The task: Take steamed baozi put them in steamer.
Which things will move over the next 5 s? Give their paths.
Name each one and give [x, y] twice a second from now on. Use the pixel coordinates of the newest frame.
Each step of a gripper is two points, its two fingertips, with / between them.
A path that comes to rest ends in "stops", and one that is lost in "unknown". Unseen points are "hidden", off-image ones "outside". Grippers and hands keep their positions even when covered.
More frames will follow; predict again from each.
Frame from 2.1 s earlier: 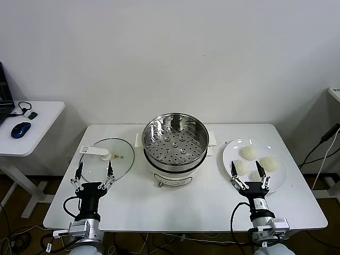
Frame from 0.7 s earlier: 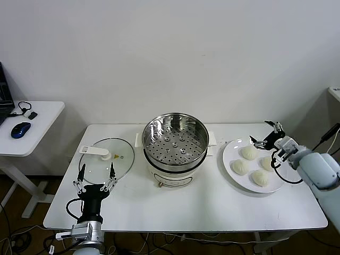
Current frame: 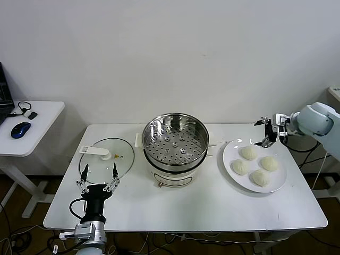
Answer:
white baozi: [249, 153] [249, 153] [249, 153] [249, 153] [249, 153] [249, 152] [246, 149] [232, 136] [218, 122] [202, 117] [183, 125]
robot's right gripper: [256, 132]/[257, 150] [260, 135]/[266, 152] [252, 138]/[258, 154] [250, 144]/[255, 160] [249, 145]/[254, 161] [249, 147]/[252, 160] [249, 146]/[252, 158] [247, 136]/[251, 148] [223, 112]/[232, 124] [188, 112]/[201, 120] [175, 122]/[188, 128]

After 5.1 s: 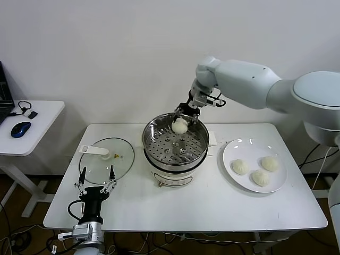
robot's right gripper: [174, 123]/[187, 129] [170, 126]/[183, 132] [169, 125]/[181, 132] [168, 120]/[184, 129] [174, 114]/[191, 123] [200, 114]/[217, 127] [240, 128]/[251, 146] [253, 147]/[260, 165] [247, 155]/[252, 172] [241, 158]/[245, 174] [239, 158]/[243, 175]

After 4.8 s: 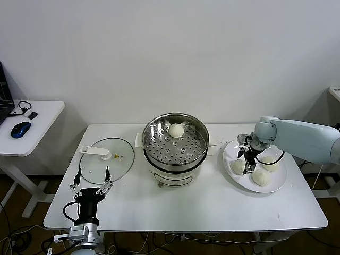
white baozi: [238, 167] [238, 166] [239, 161] [224, 149] [199, 132] [184, 133] [172, 137] [160, 142] stops
robot's left gripper: [81, 165]/[107, 164] [81, 165]/[107, 163] [80, 165]/[107, 163] [87, 163]/[113, 162] [90, 162]/[116, 161] [90, 161]/[116, 160] [88, 162]/[114, 160] [86, 161]/[113, 160] [86, 161]/[112, 160] [88, 161]/[115, 160] [90, 161]/[117, 161]
robot's right gripper: [239, 158]/[243, 175] [239, 161]/[242, 174] [240, 159]/[243, 171] [228, 140]/[232, 153] [198, 124]/[202, 137] [169, 130]/[173, 143] [160, 135]/[163, 147] [156, 138]/[159, 150] [157, 133]/[161, 150] [171, 127]/[176, 144] [208, 126]/[214, 143]

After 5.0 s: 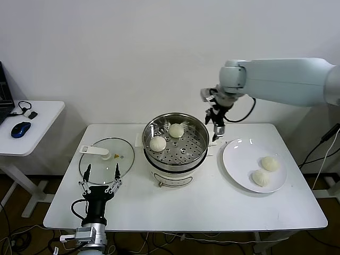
white baozi: [261, 177] [261, 177] [261, 177] [261, 177] [261, 177] [261, 177] [262, 177] [262, 173] [250, 156] [228, 135] [198, 132]
robot's left gripper: [90, 161]/[117, 161] [94, 163]/[121, 163] stops
robot's right gripper: [208, 126]/[214, 143] [242, 139]/[249, 157] [257, 156]/[265, 174] [259, 168]/[267, 186] [258, 167]/[265, 185] [259, 169]/[266, 186] [260, 171]/[266, 185] [261, 170]/[266, 181] [250, 153]/[256, 164] [228, 130]/[237, 141] [194, 127]/[206, 134]

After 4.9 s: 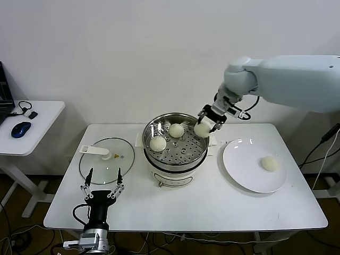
white baozi: [202, 129] [182, 141] [178, 149] [178, 153] [178, 156] stops
robot's right gripper: [200, 125]/[212, 134] [178, 138]/[191, 143] [171, 147]/[186, 150] [171, 154]/[186, 156] [168, 153]/[189, 156] [178, 143]/[199, 148] [214, 137]/[233, 148] [249, 140]/[266, 154] [270, 150]/[284, 166] [272, 153]/[283, 169] [270, 153]/[278, 169]

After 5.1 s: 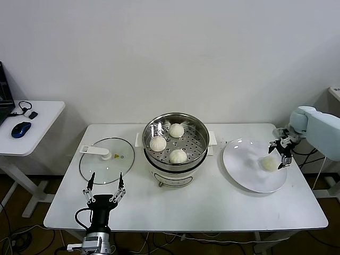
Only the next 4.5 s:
white baozi: [270, 163] [270, 163] [271, 163] [272, 157] [261, 139] [235, 127] [208, 127] [194, 133] [193, 137] [192, 140]
robot's left gripper: [95, 170]/[121, 170] [94, 170]/[120, 170] [94, 170]/[120, 170] [93, 169]/[120, 169] [96, 166]/[123, 166] [100, 165]/[127, 165] [99, 164]/[126, 165] [95, 165]/[122, 165] [93, 164]/[120, 164] [92, 164]/[119, 164]
robot's right gripper: [270, 153]/[278, 170] [269, 156]/[277, 172] [269, 158]/[275, 171] [270, 156]/[276, 167] [263, 136]/[270, 148] [237, 121]/[245, 134] [210, 121]/[215, 134] [194, 127]/[198, 140] [193, 131]/[197, 144] [192, 127]/[196, 143]

